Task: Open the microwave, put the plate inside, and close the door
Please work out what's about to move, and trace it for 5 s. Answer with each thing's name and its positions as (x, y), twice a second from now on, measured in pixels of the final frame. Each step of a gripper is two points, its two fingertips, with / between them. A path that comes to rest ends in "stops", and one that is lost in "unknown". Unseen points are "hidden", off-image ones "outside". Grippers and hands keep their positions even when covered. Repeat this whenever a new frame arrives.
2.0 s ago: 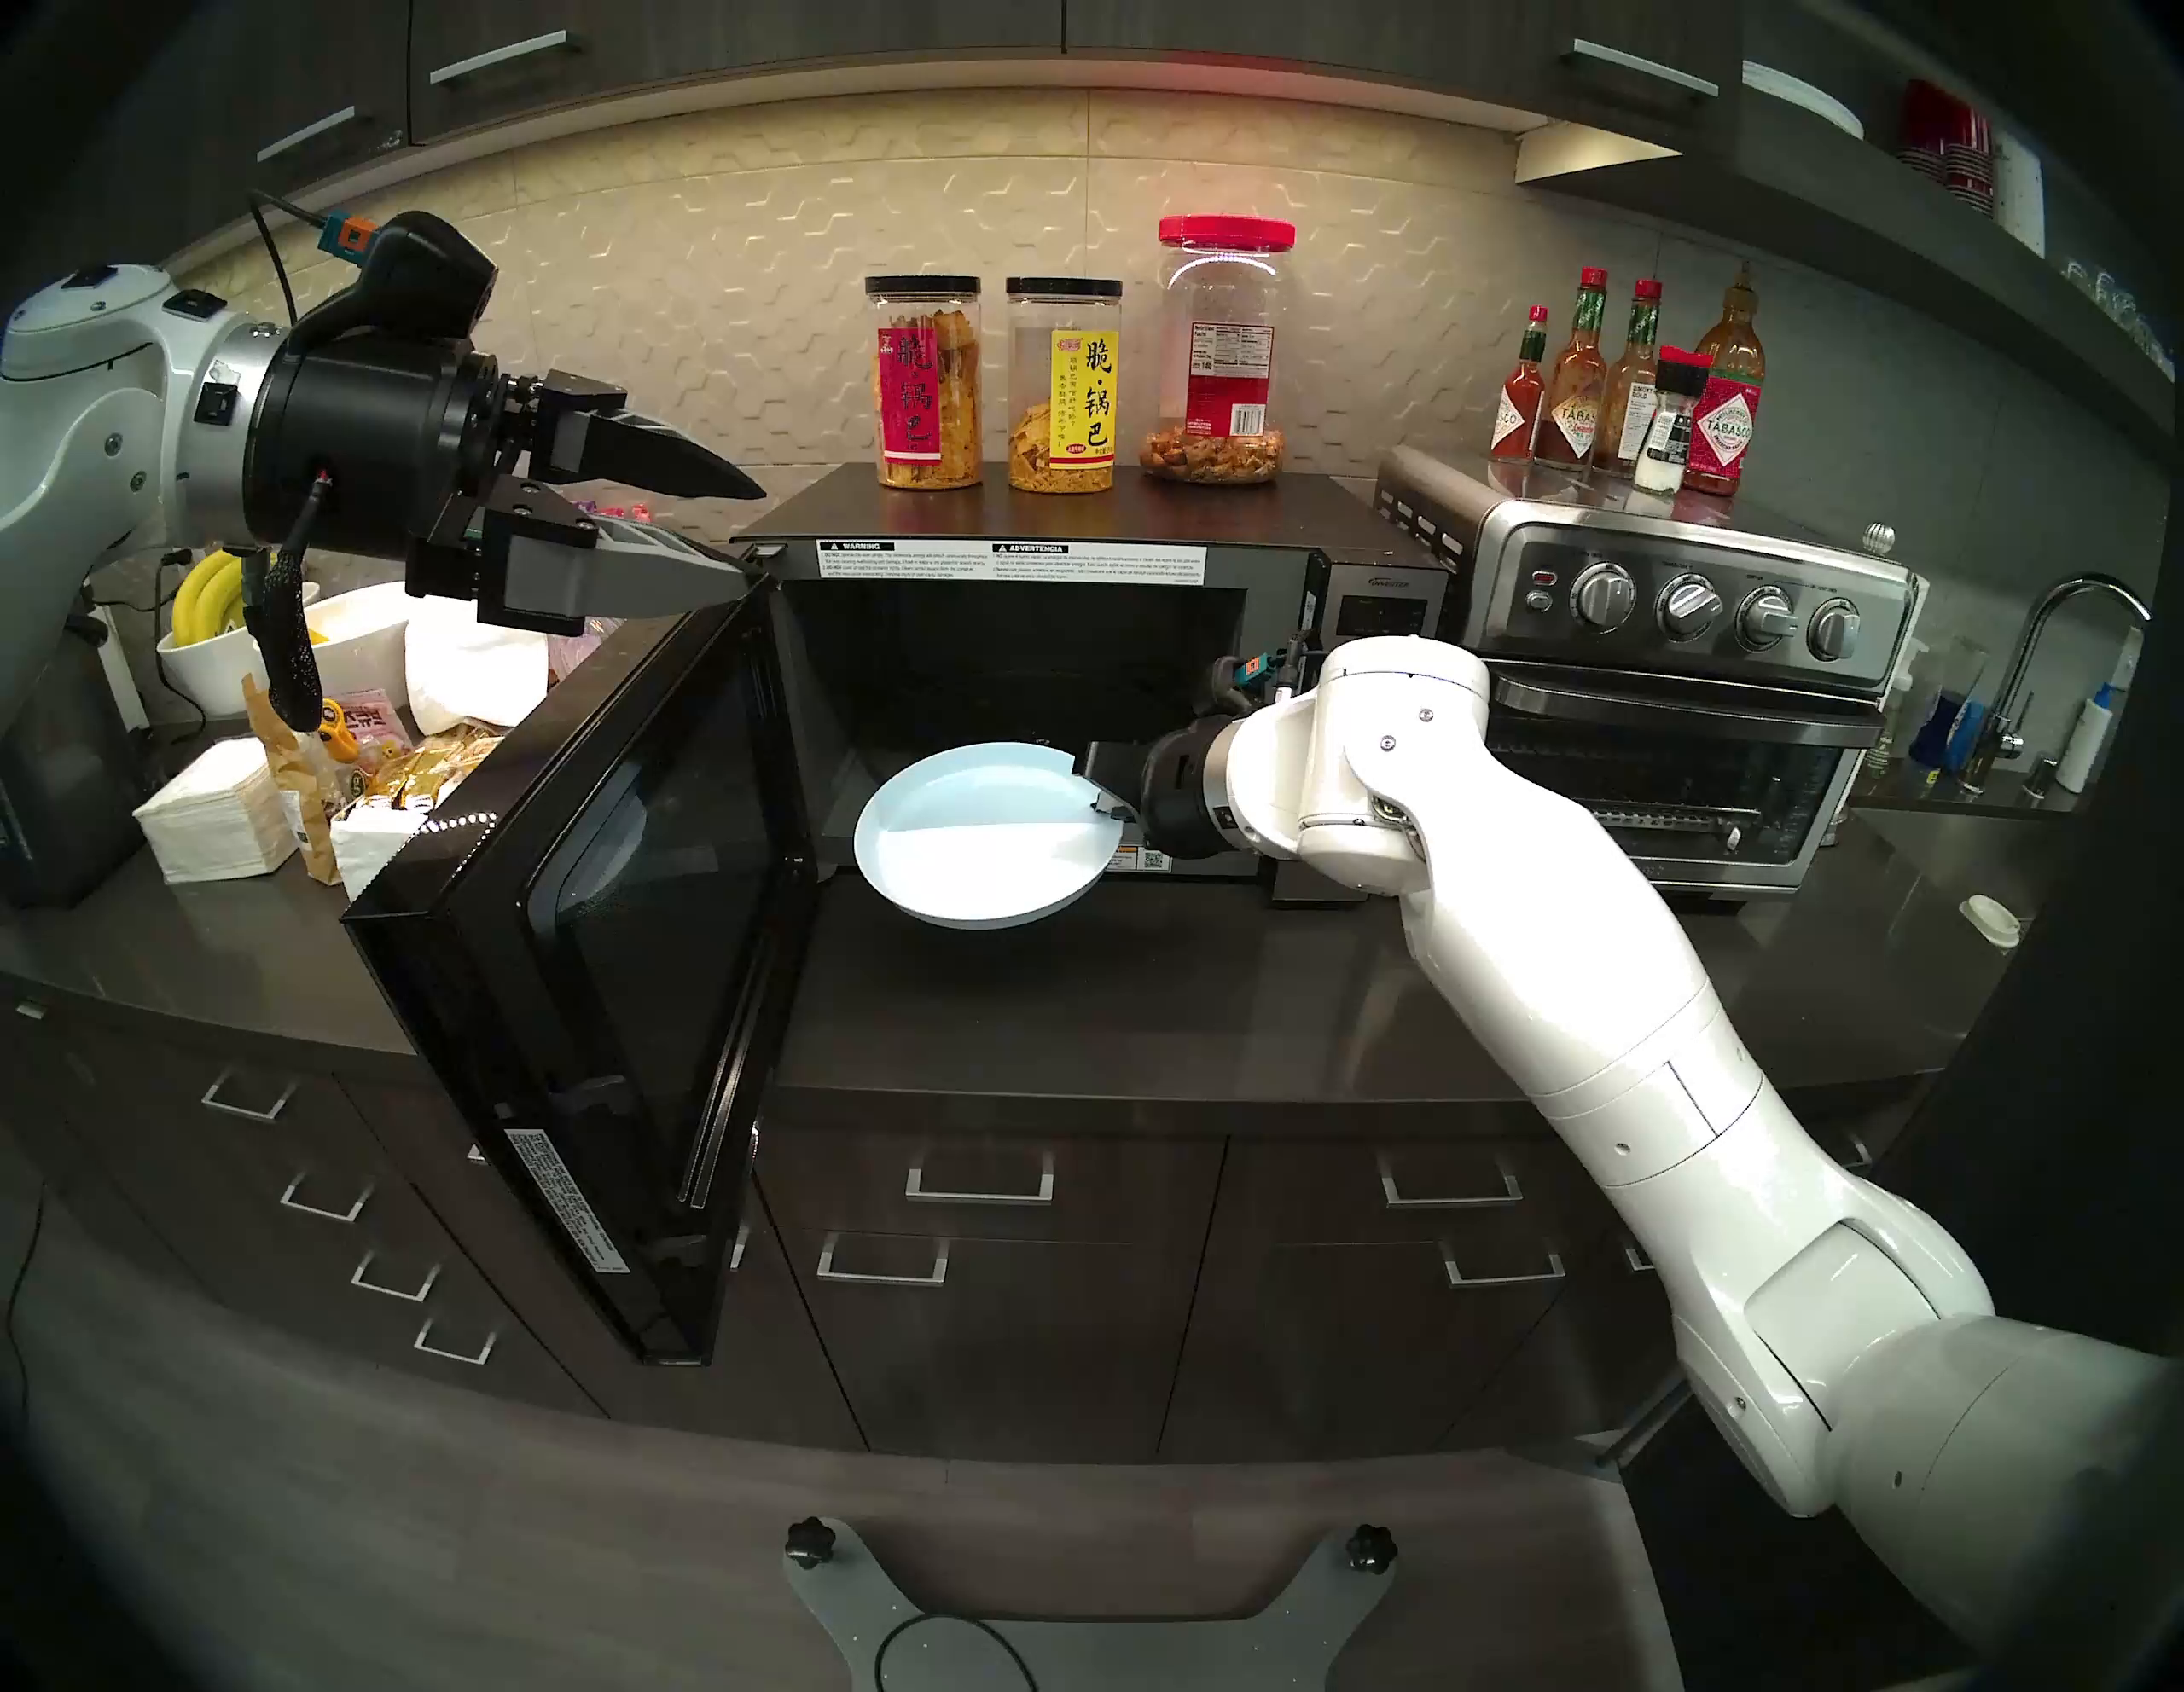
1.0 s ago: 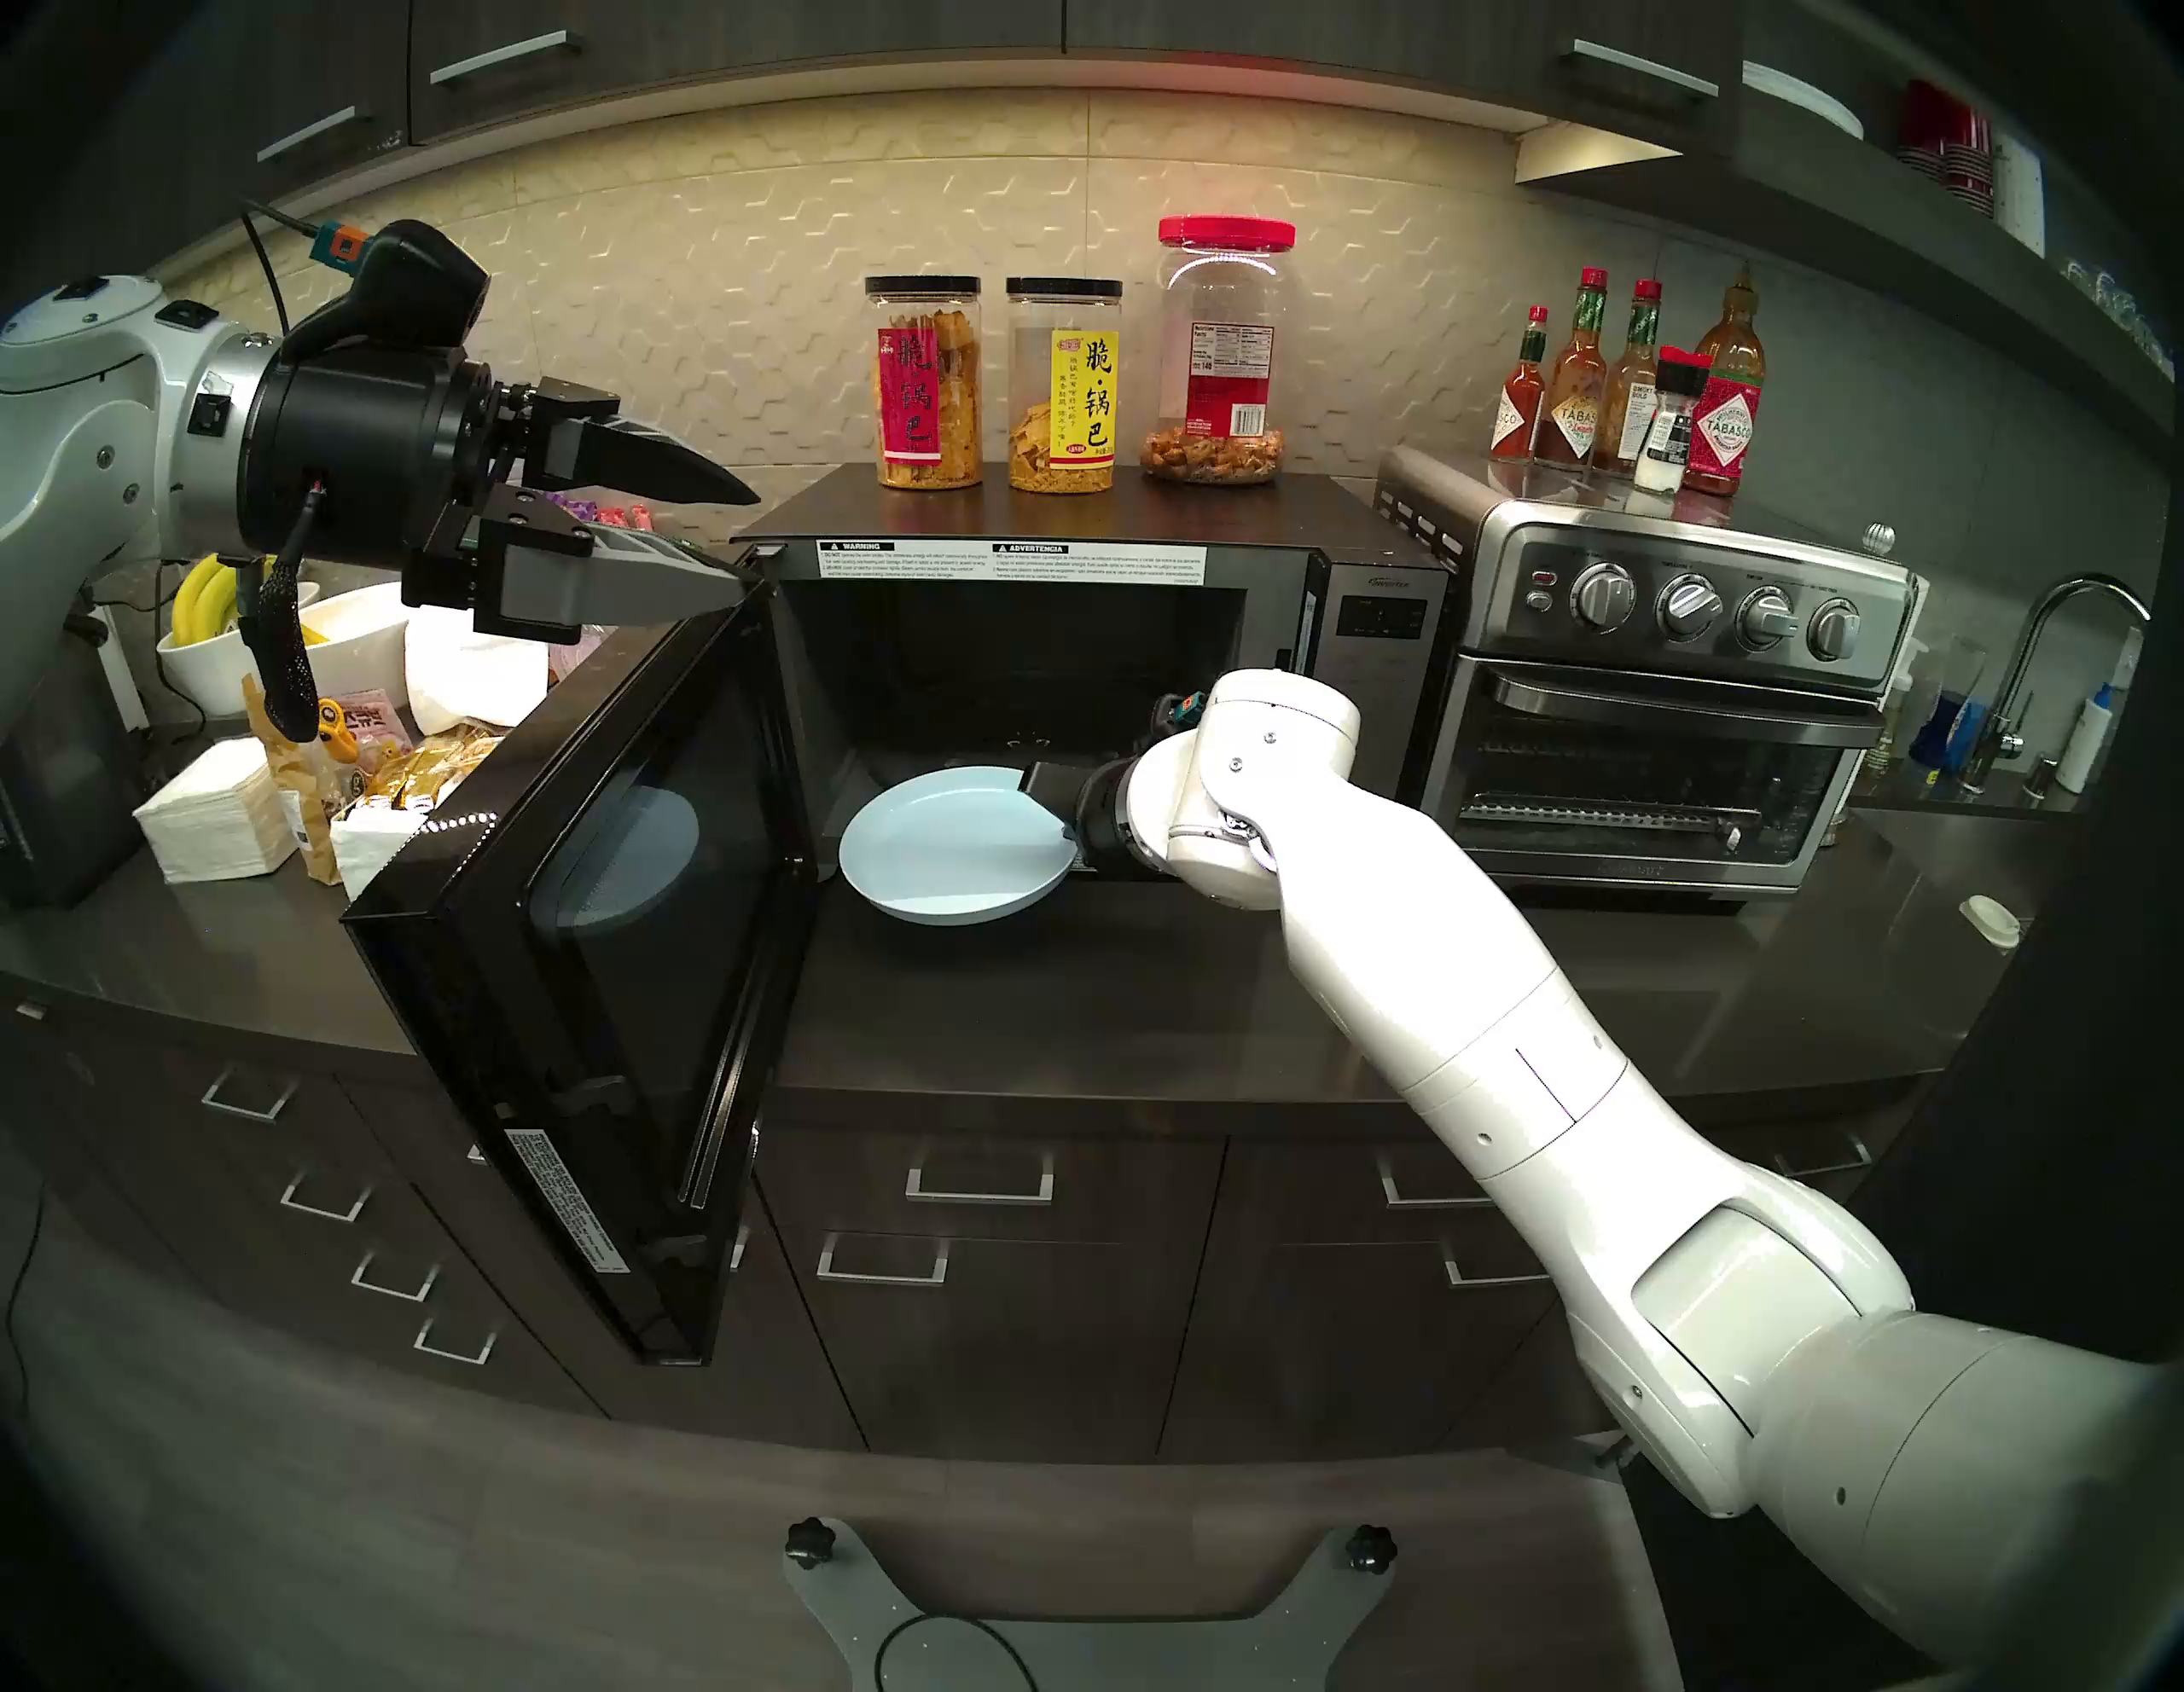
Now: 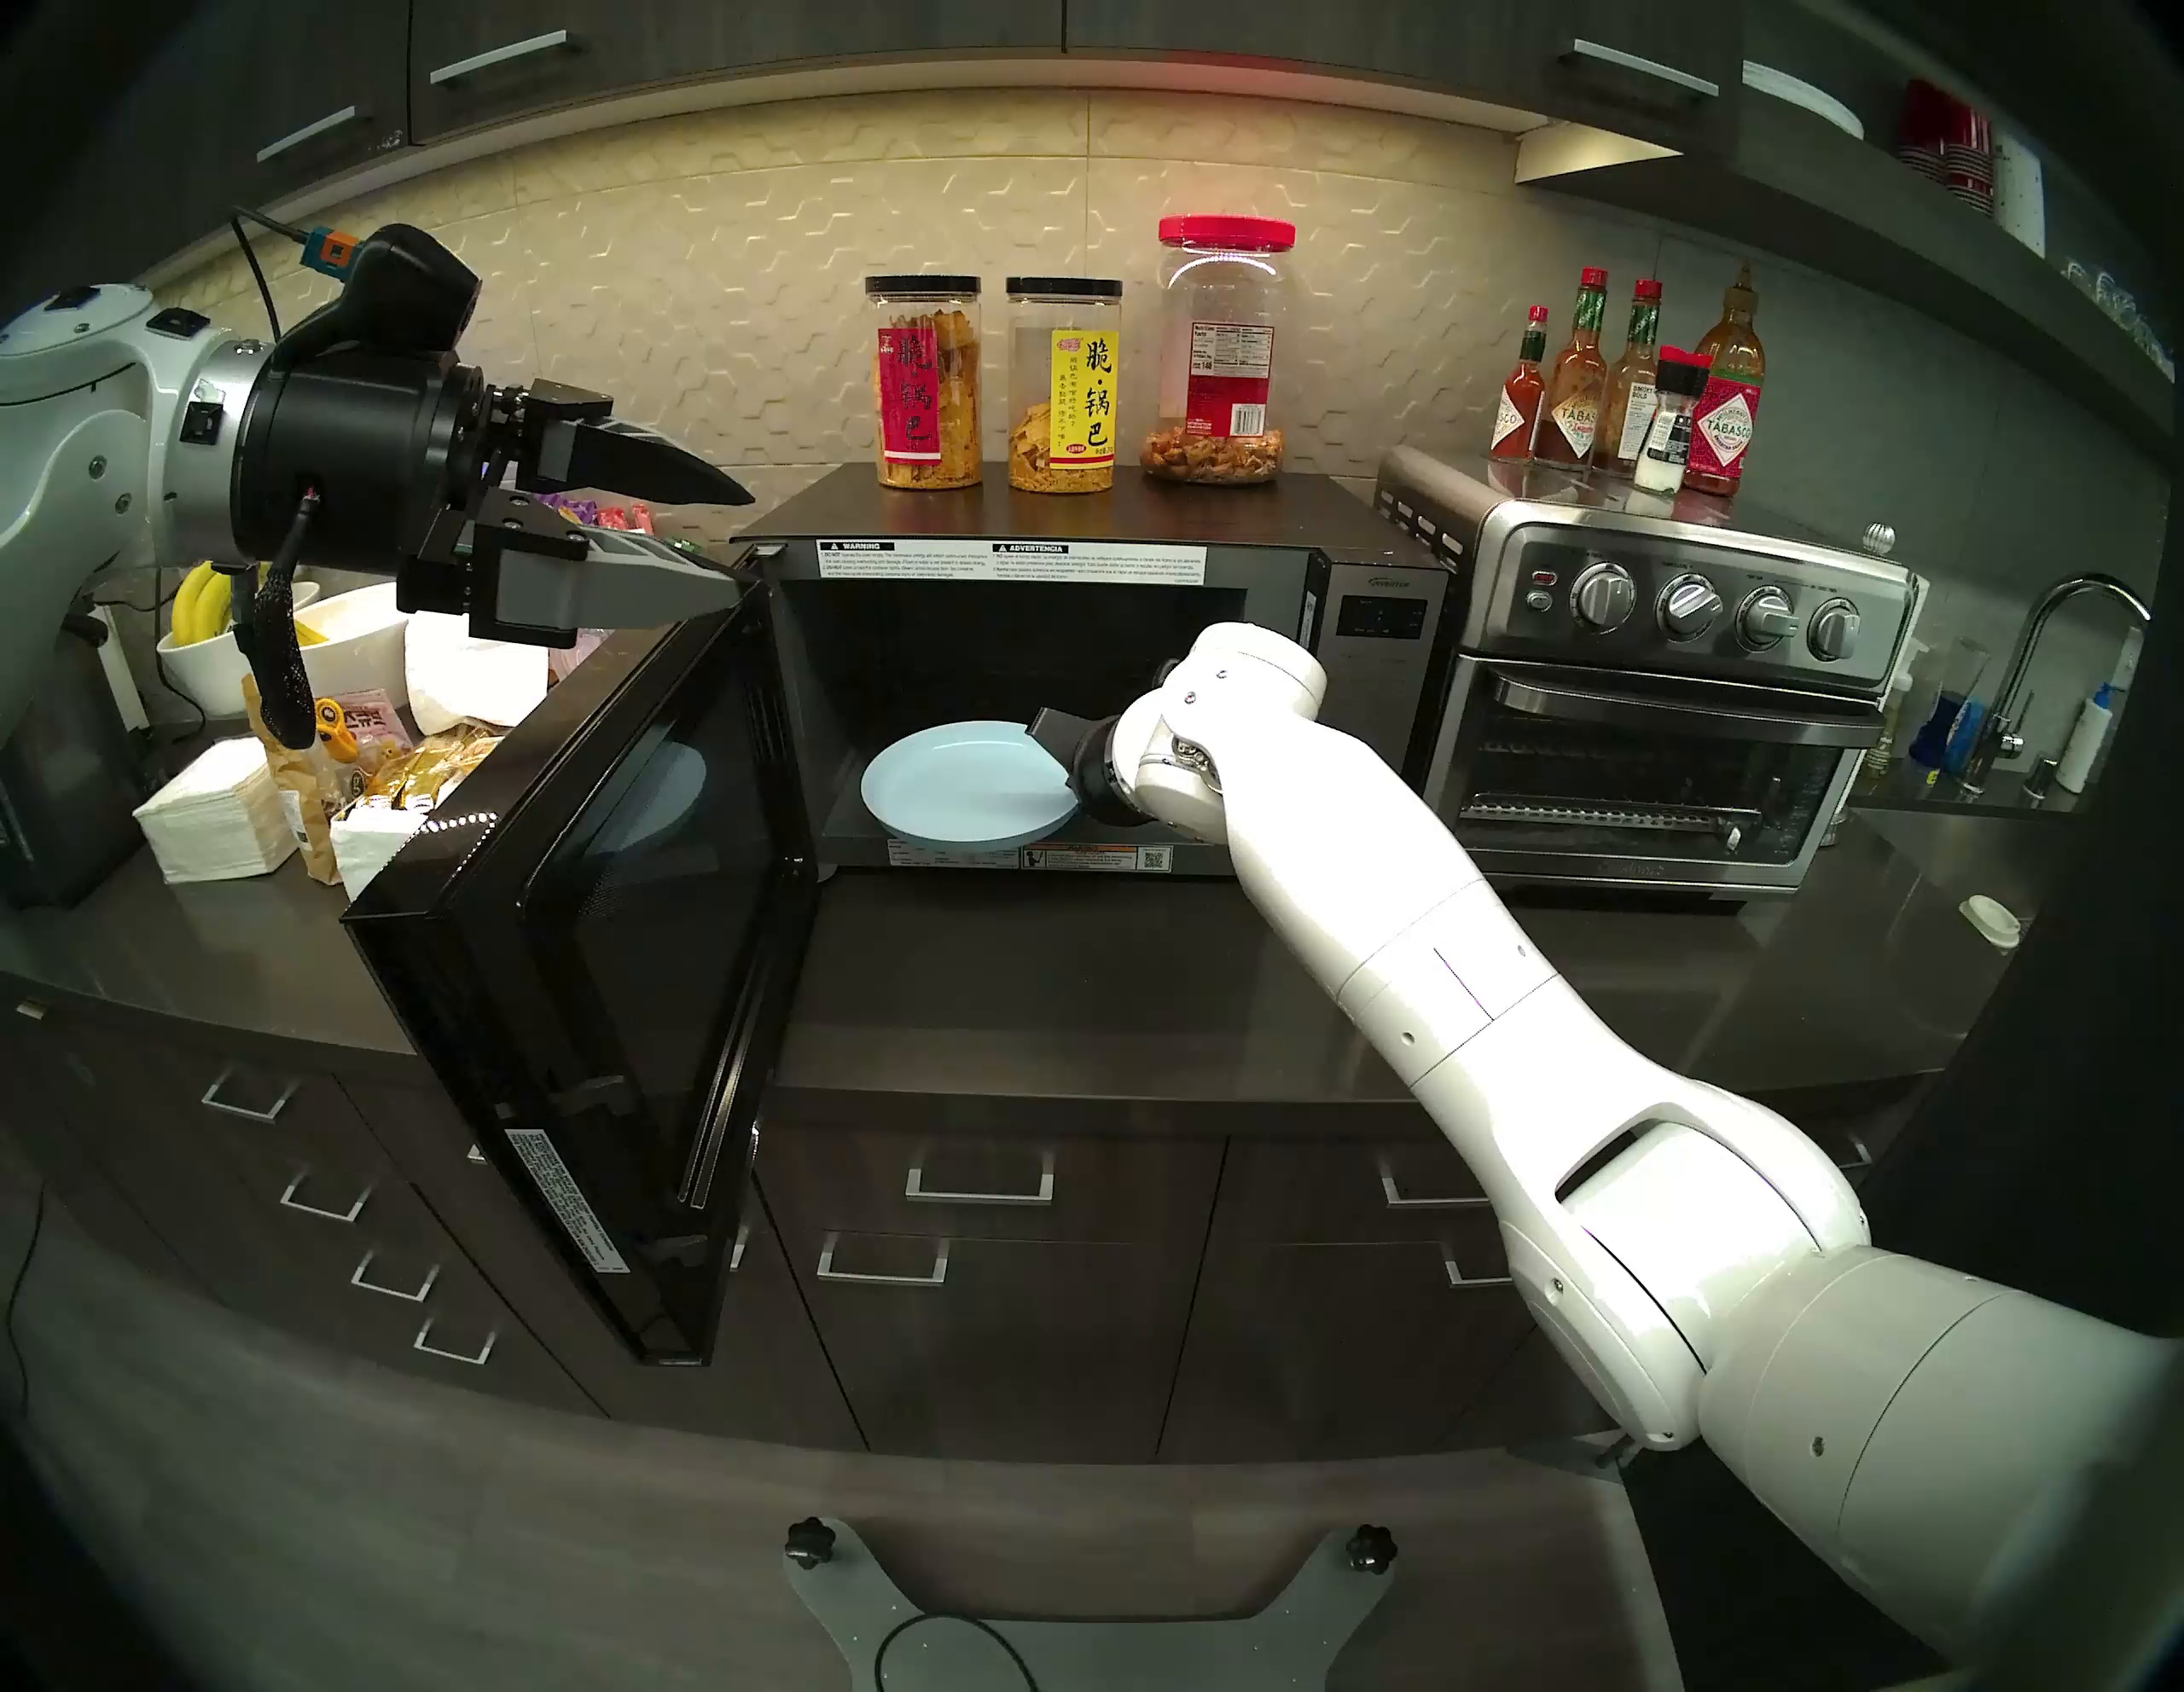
light blue plate: (973, 785) (979, 771) (986, 757) (990, 781) (993, 781) (996, 774) (1003, 764) stops
robot's left gripper: (738, 500)/(753, 586) (734, 498)/(750, 585) (729, 494)/(746, 582) (723, 488)/(741, 576) (713, 496)/(734, 587) (699, 502)/(723, 594) stops
robot's right gripper: (1078, 789)/(1075, 787) (1095, 775)/(1092, 773) (1089, 766)/(1086, 764) (1091, 791)/(1088, 789) (1089, 793)/(1087, 792) (1091, 787)/(1089, 785) (1096, 775)/(1094, 773) (1105, 782)/(1102, 781) (1106, 782)/(1101, 778) (1109, 783)/(1089, 769) (1120, 771)/(1074, 741)

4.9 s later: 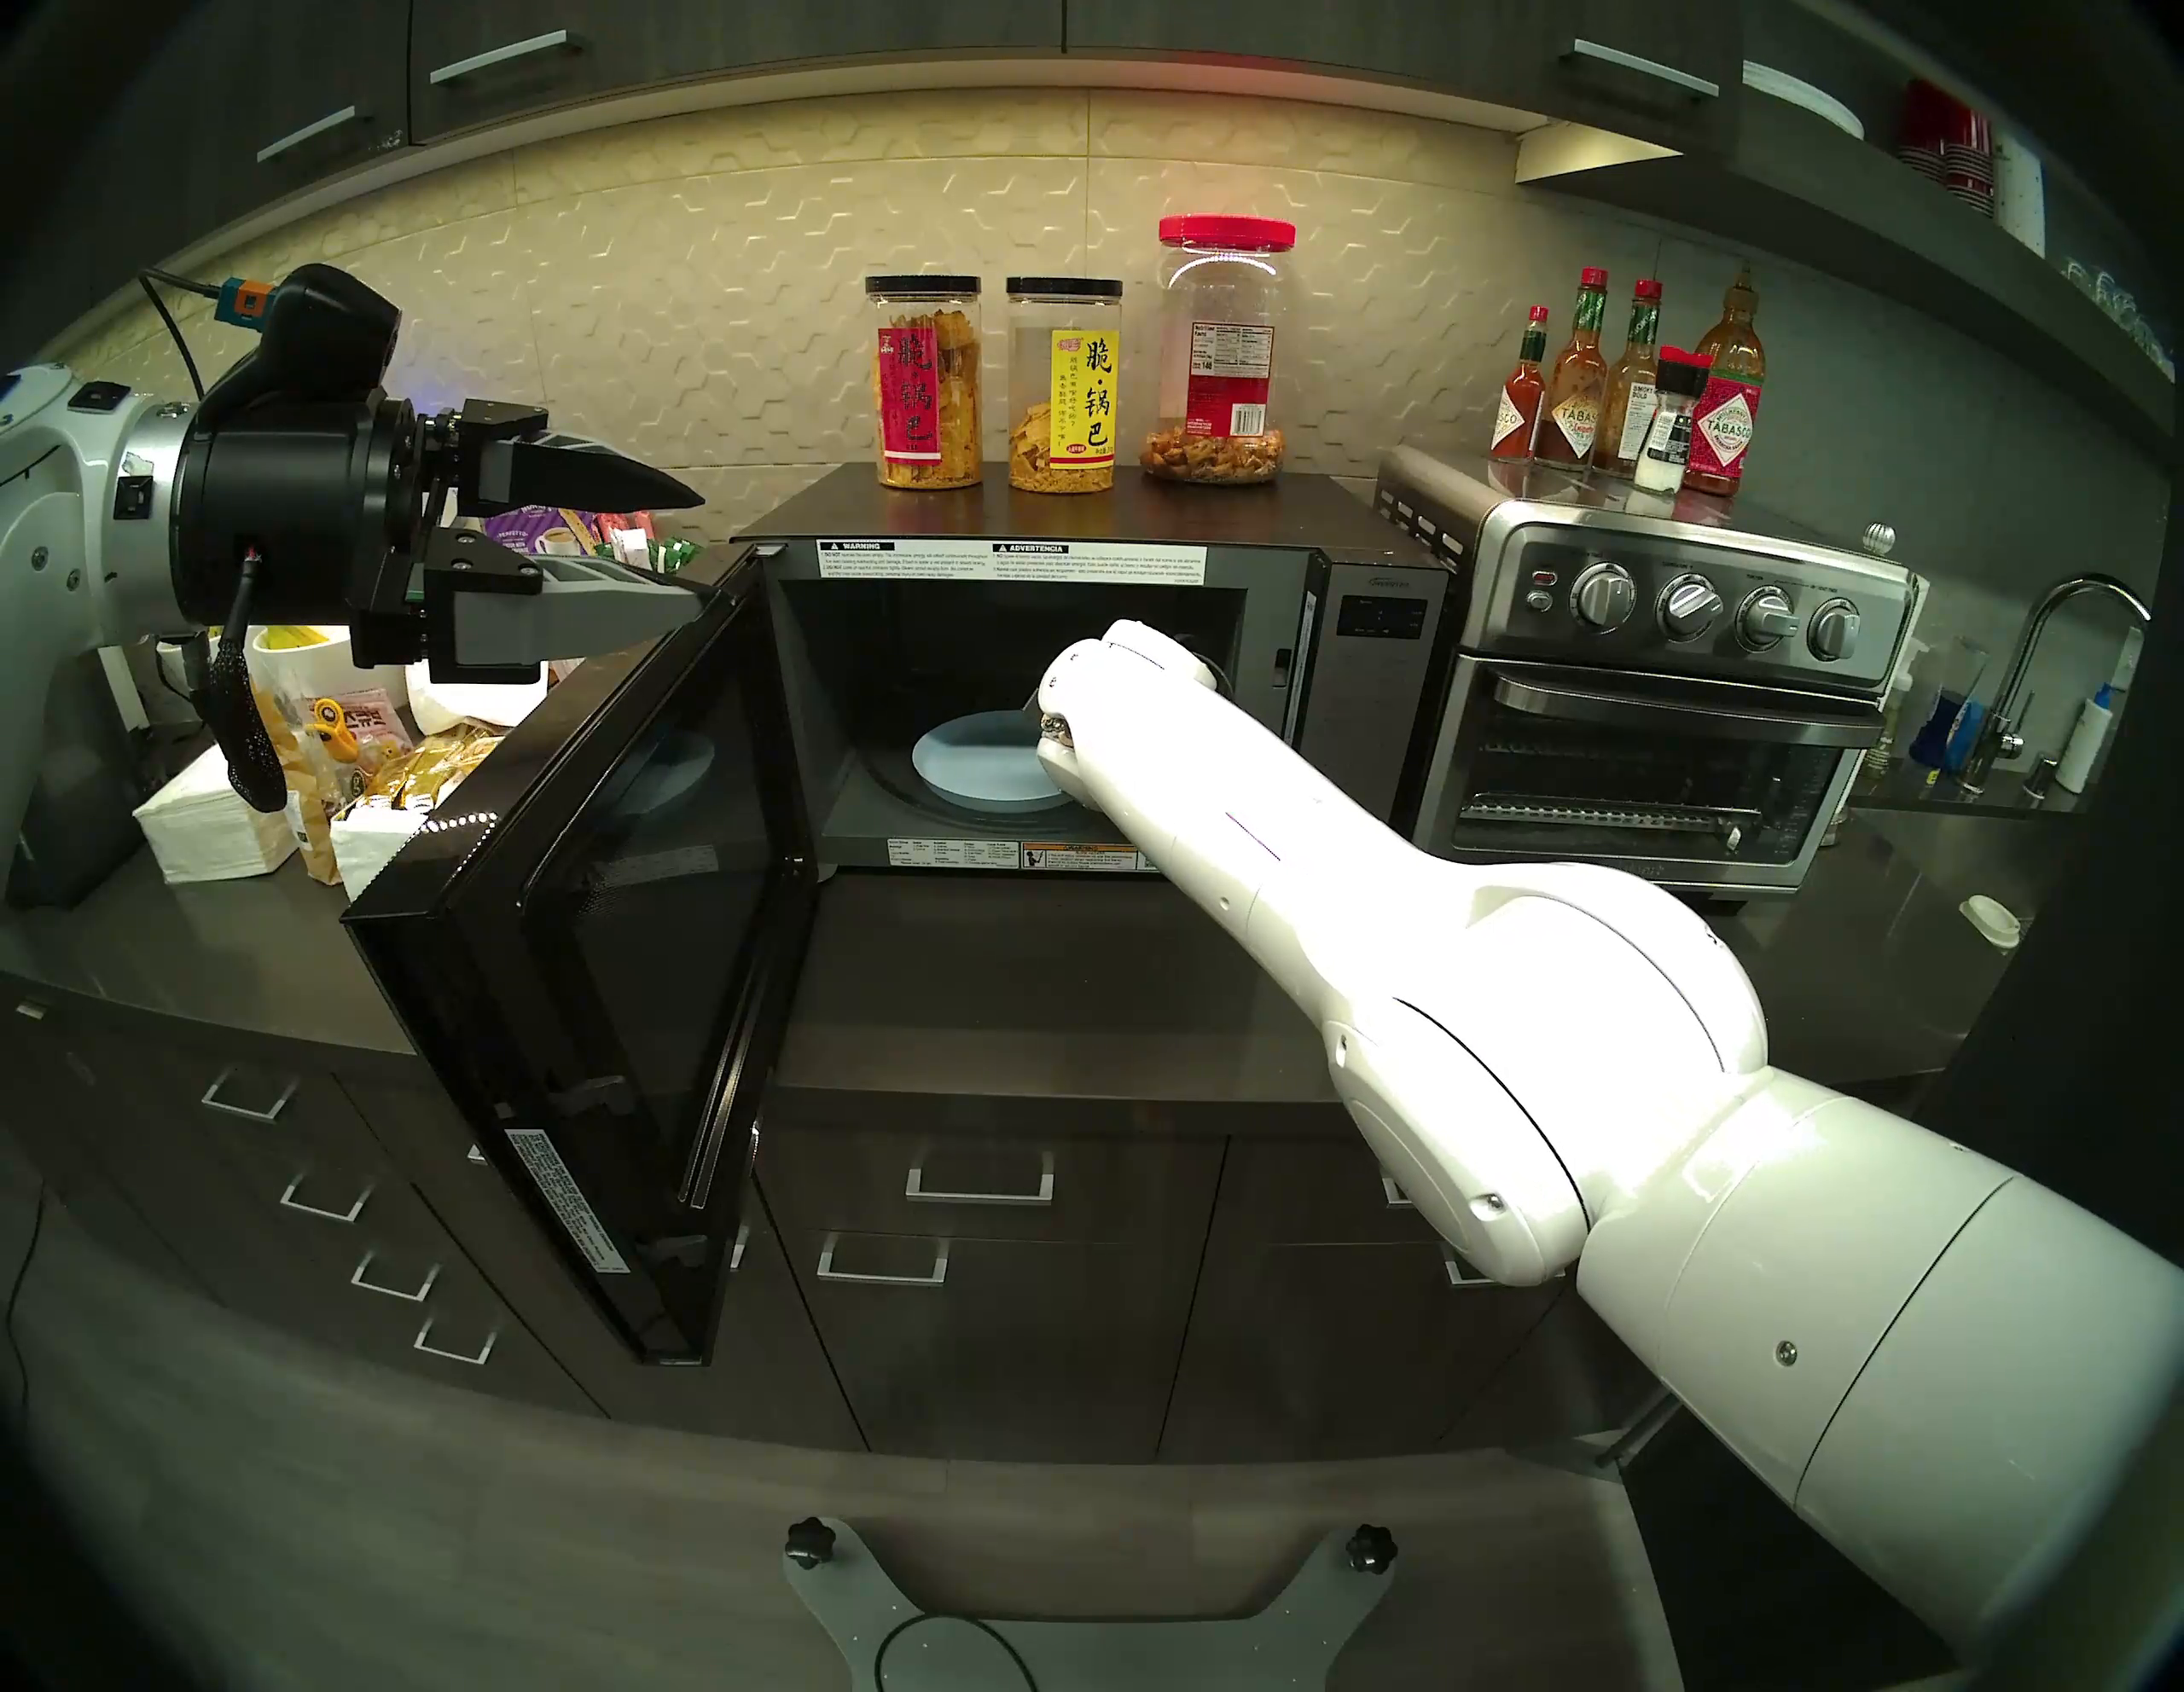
robot's right gripper: (1111, 771)/(1076, 748) (1123, 769)/(1081, 742) (1110, 771)/(1070, 750) (1111, 777)/(1069, 760) (1110, 786)/(1074, 774) (1154, 806)/(1091, 786) (1185, 808)/(1132, 793) (1212, 831)/(1145, 818) (1238, 837)/(1163, 828) (1287, 873)/(1215, 881) (1385, 914)/(1314, 942)

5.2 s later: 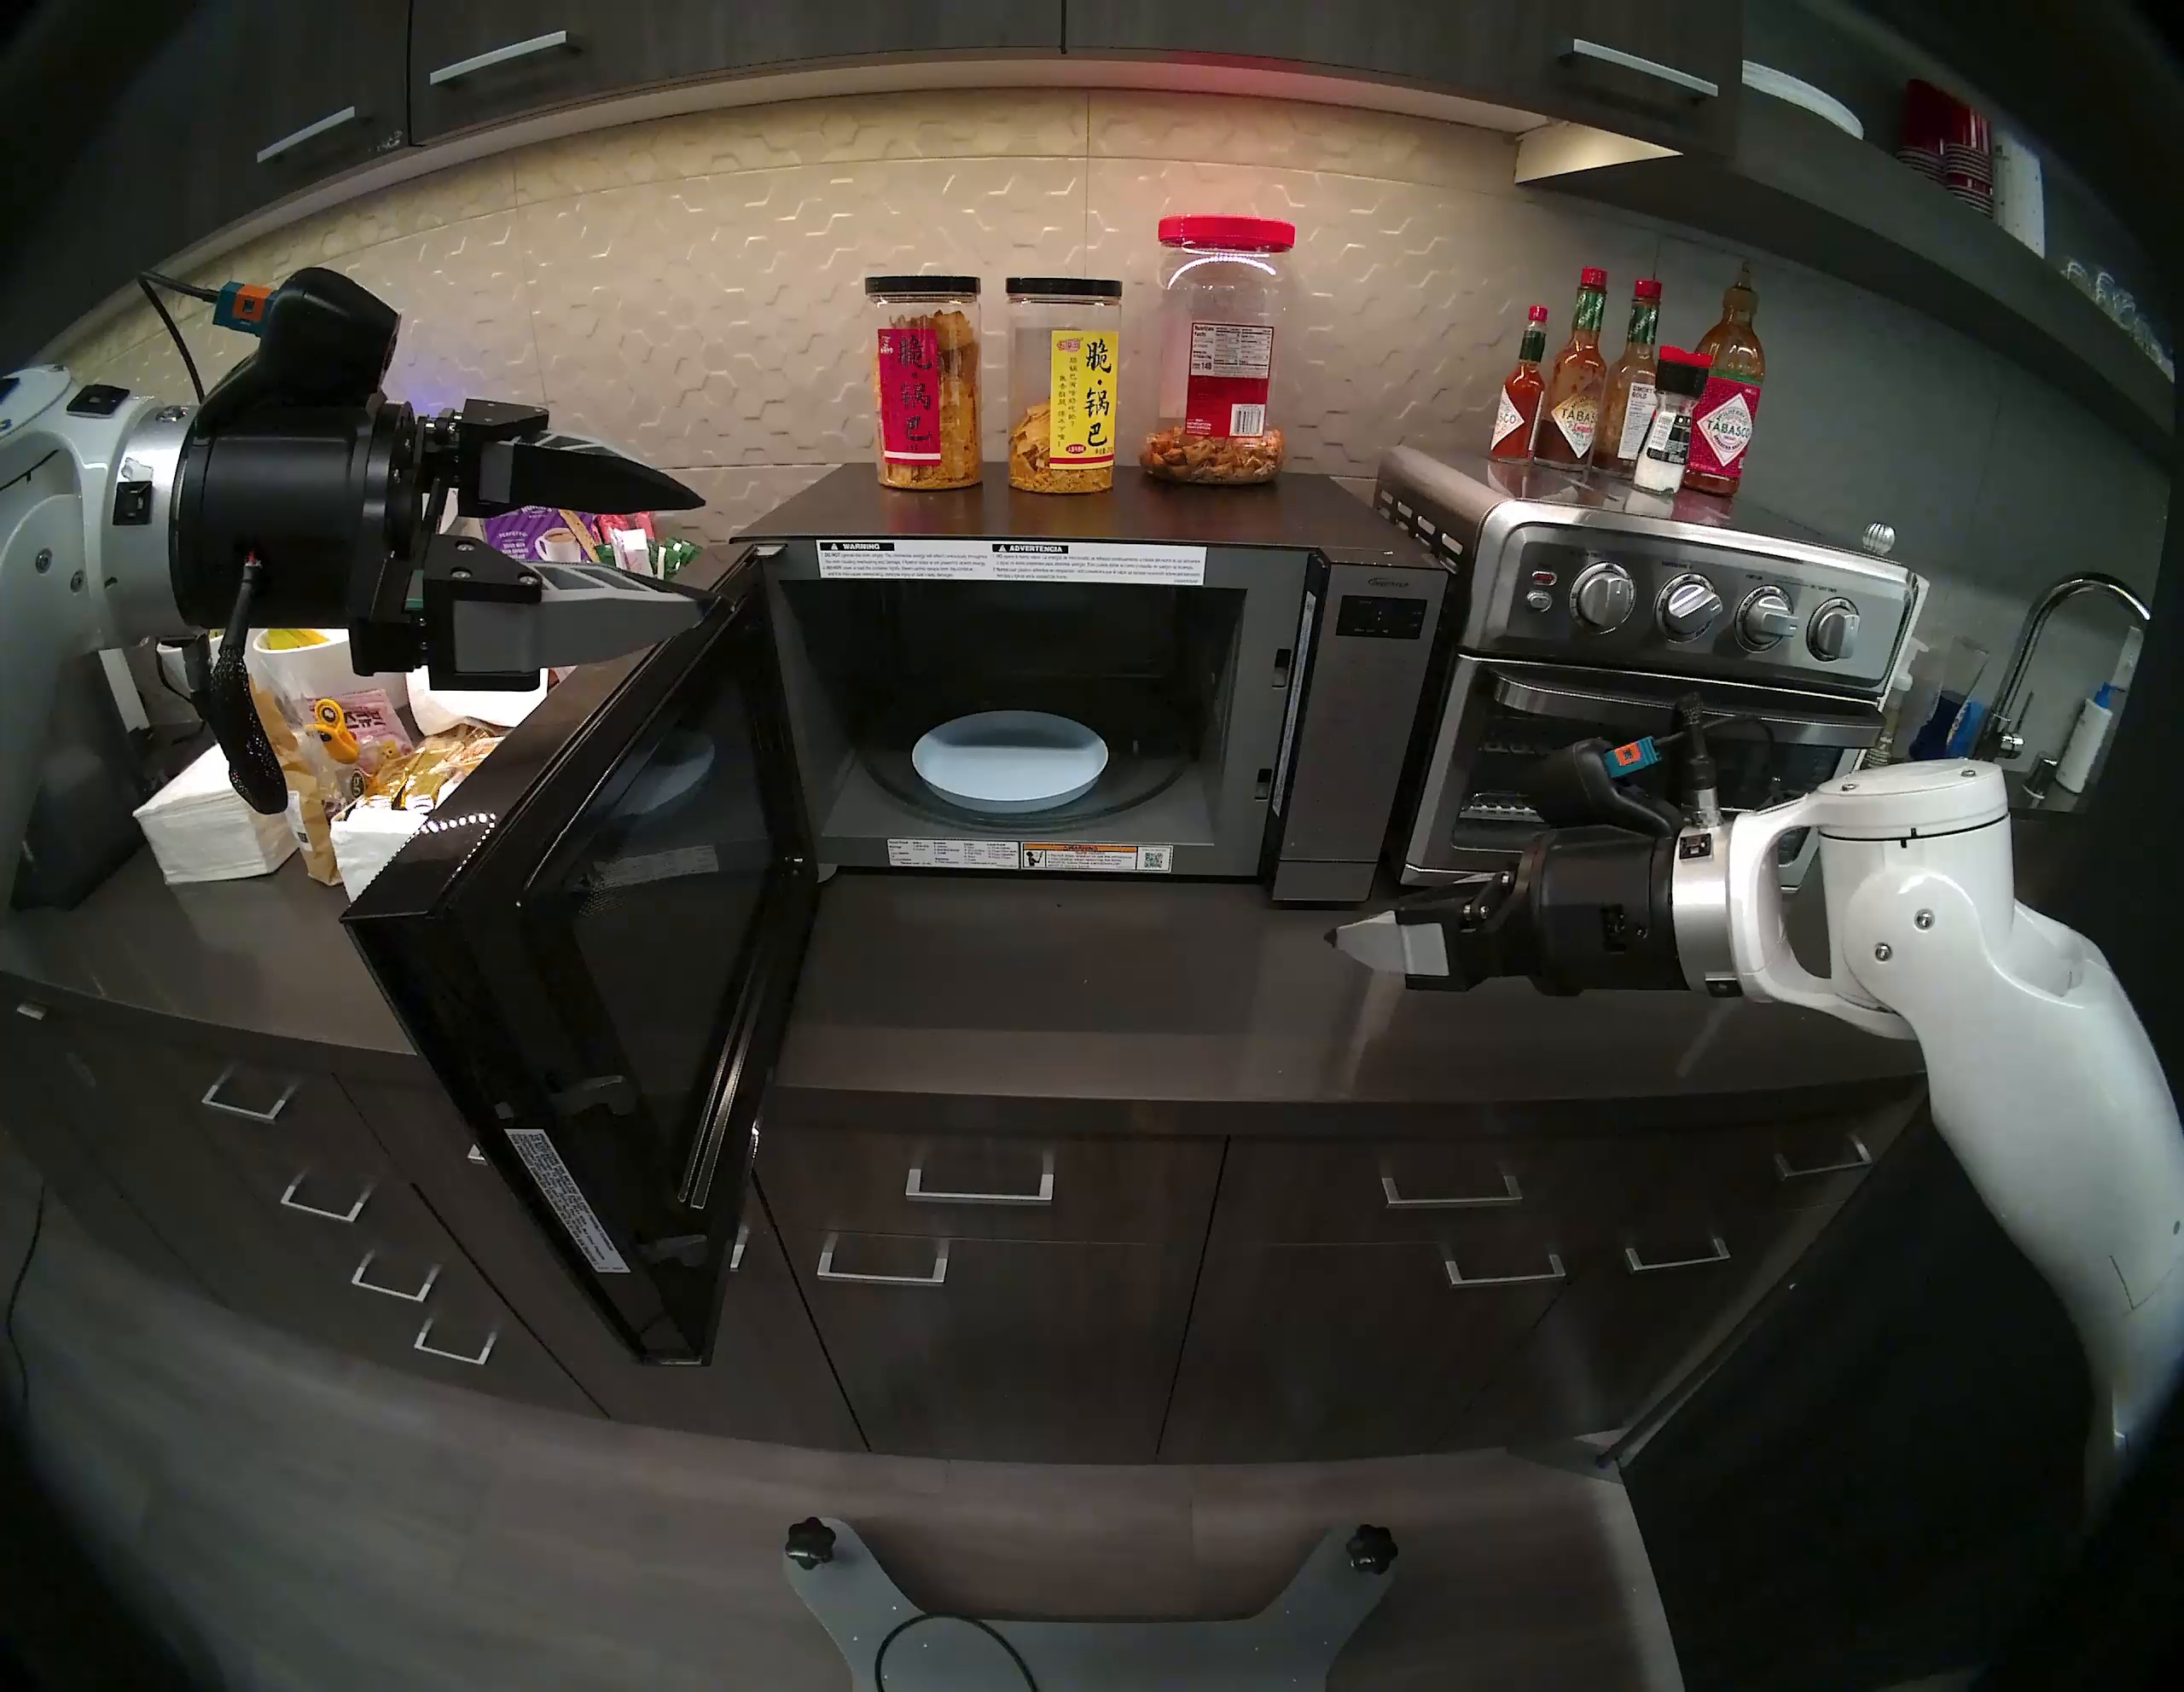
robot's left gripper: (688, 505)/(714, 603) (687, 503)/(714, 602) (687, 502)/(713, 600) (685, 502)/(712, 597) (684, 499)/(712, 593) (684, 497)/(712, 590) (684, 497)/(712, 590) (684, 496)/(711, 589) (682, 457)/(709, 537) (597, 339)/(614, 389) (468, 299)/(492, 322)
robot's right gripper: (1411, 910)/(1342, 942) (1434, 897)/(1374, 939) (1438, 916)/(1395, 977) (1448, 939)/(1426, 1026) (1460, 960)/(1457, 1072) stops

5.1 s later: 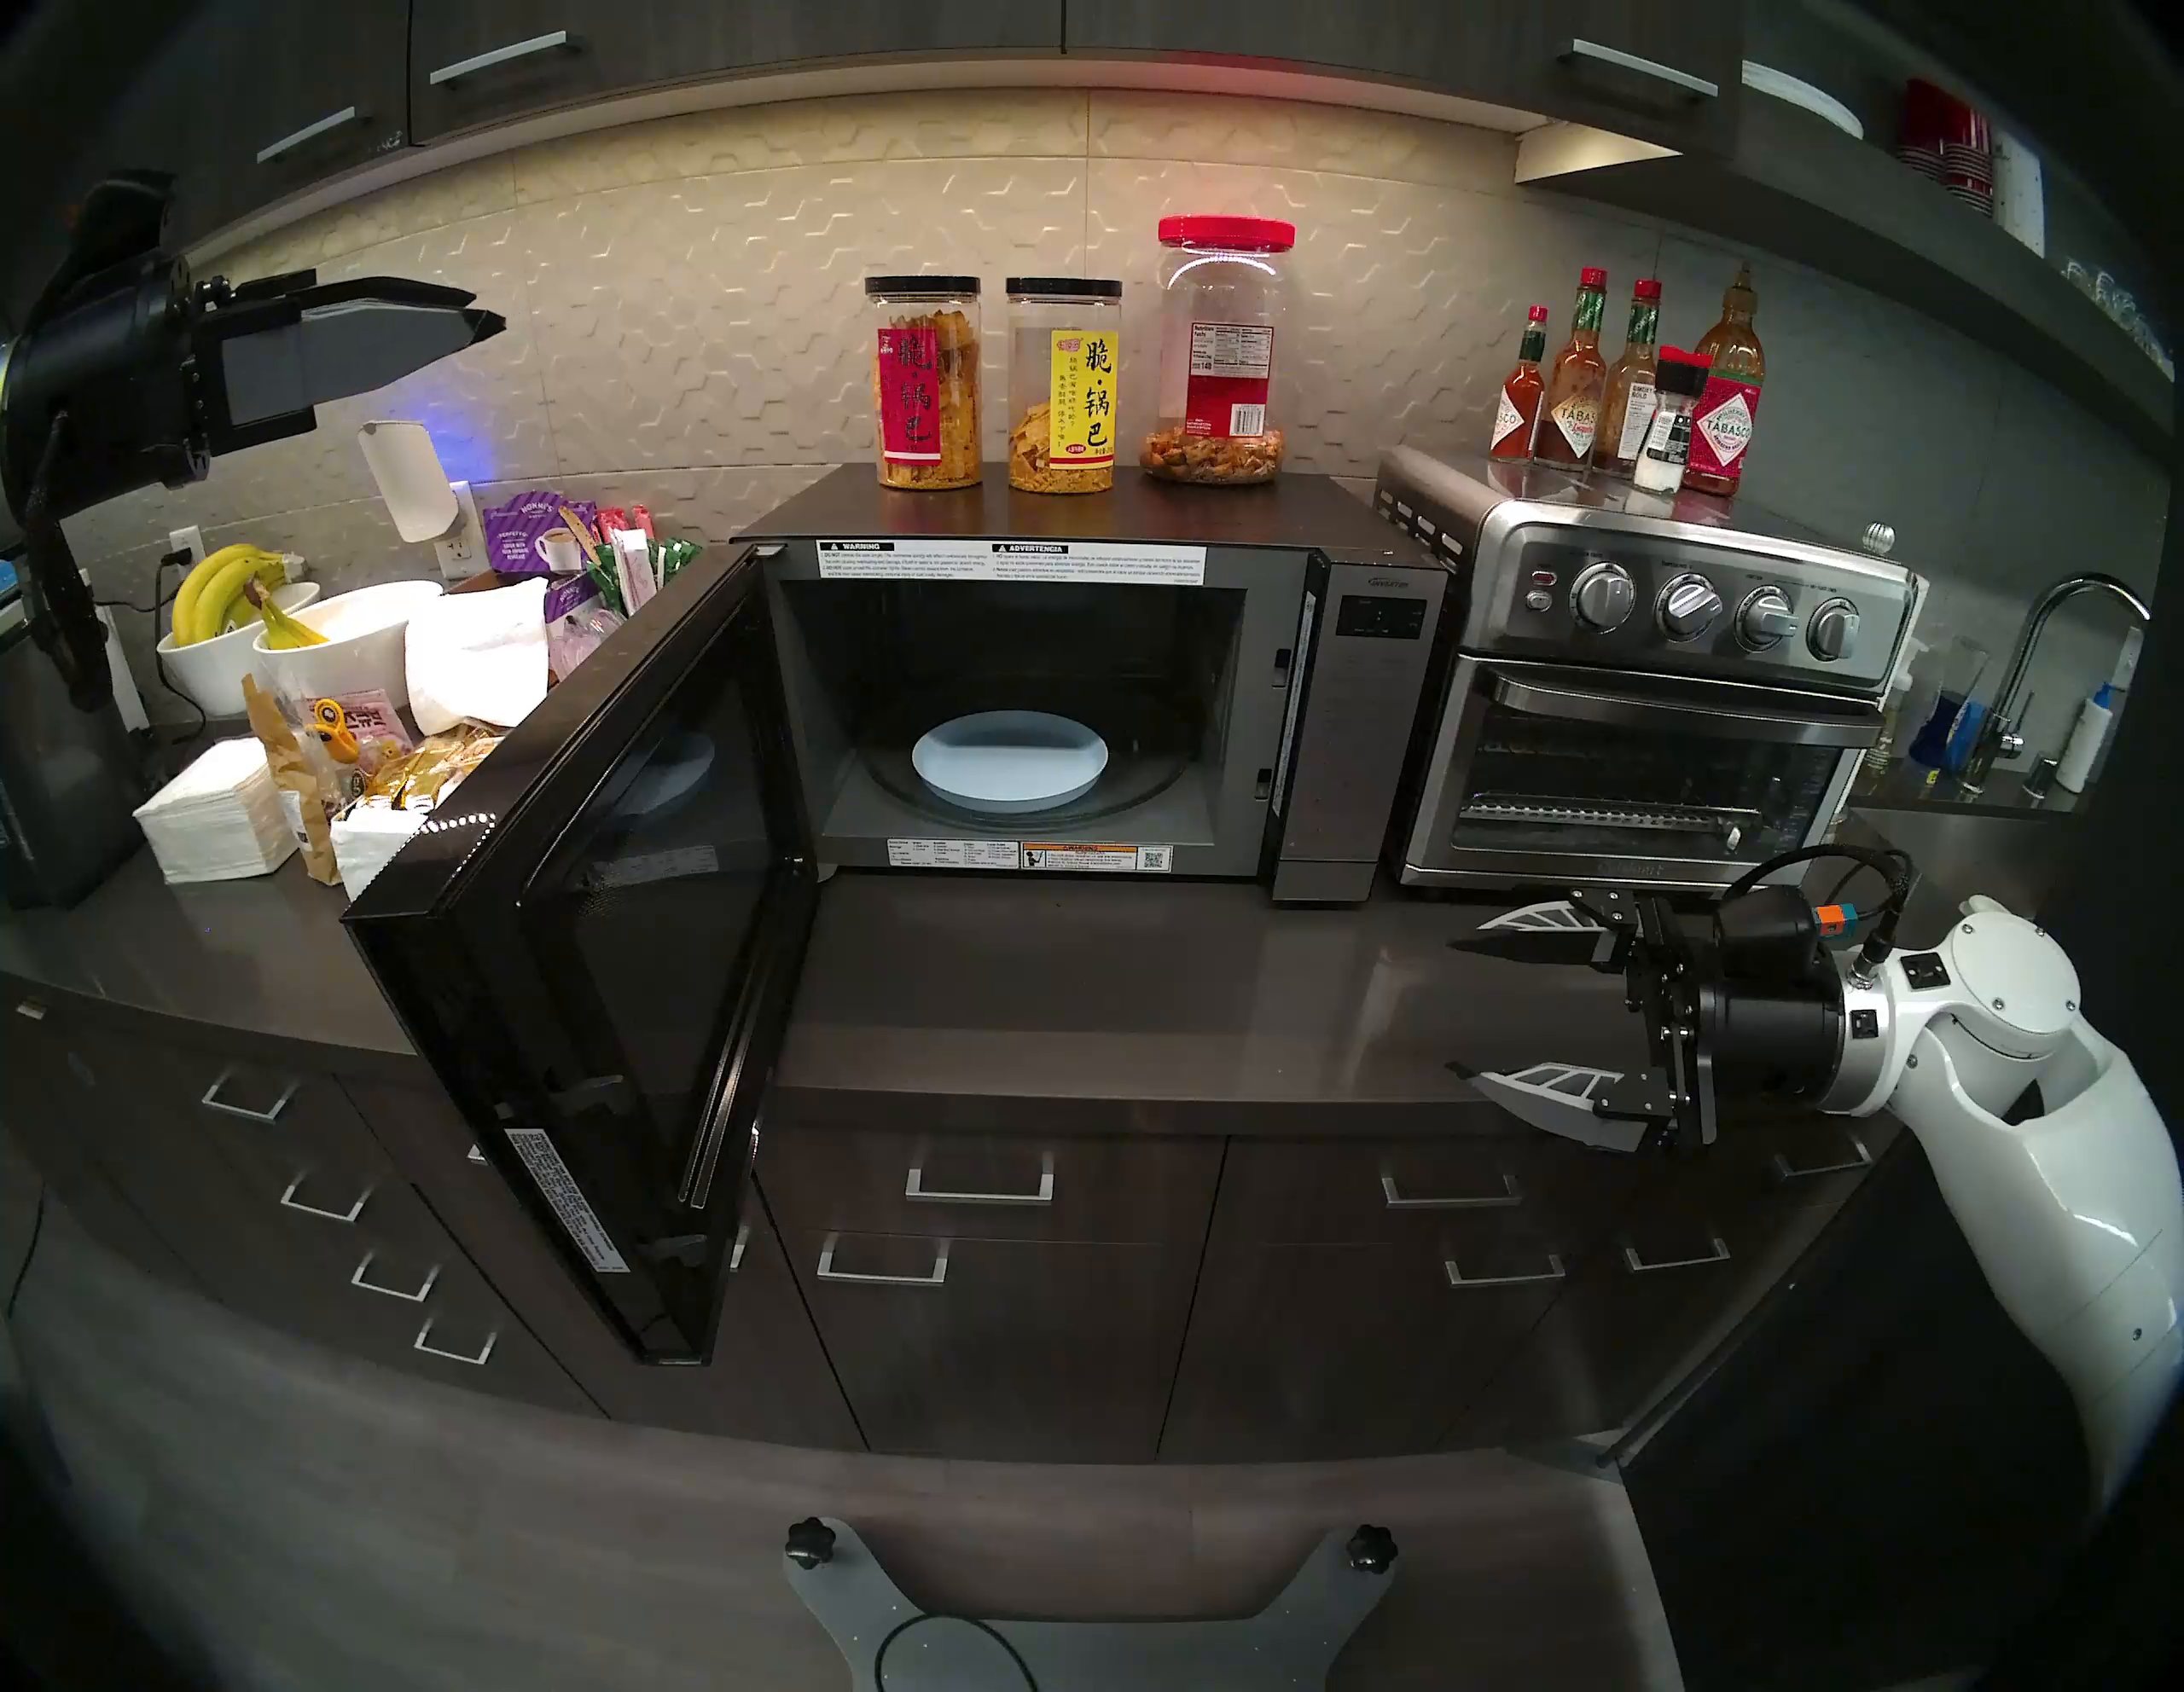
black microwave door: (614, 921) (614, 921) (614, 921) (614, 921) (614, 921) (614, 921) (614, 921) (614, 921) (641, 925) (688, 927) (765, 918)
robot's left gripper: (452, 305)/(477, 325) (403, 383)/(426, 400) (378, 459)/(396, 482) (371, 556)/(389, 594) (360, 656)/(374, 707) (412, 761)/(422, 825) (443, 795)/(446, 862) (469, 845)/(471, 915) (522, 845)/(529, 912) (586, 815)/(595, 877) (676, 790)/(693, 845)

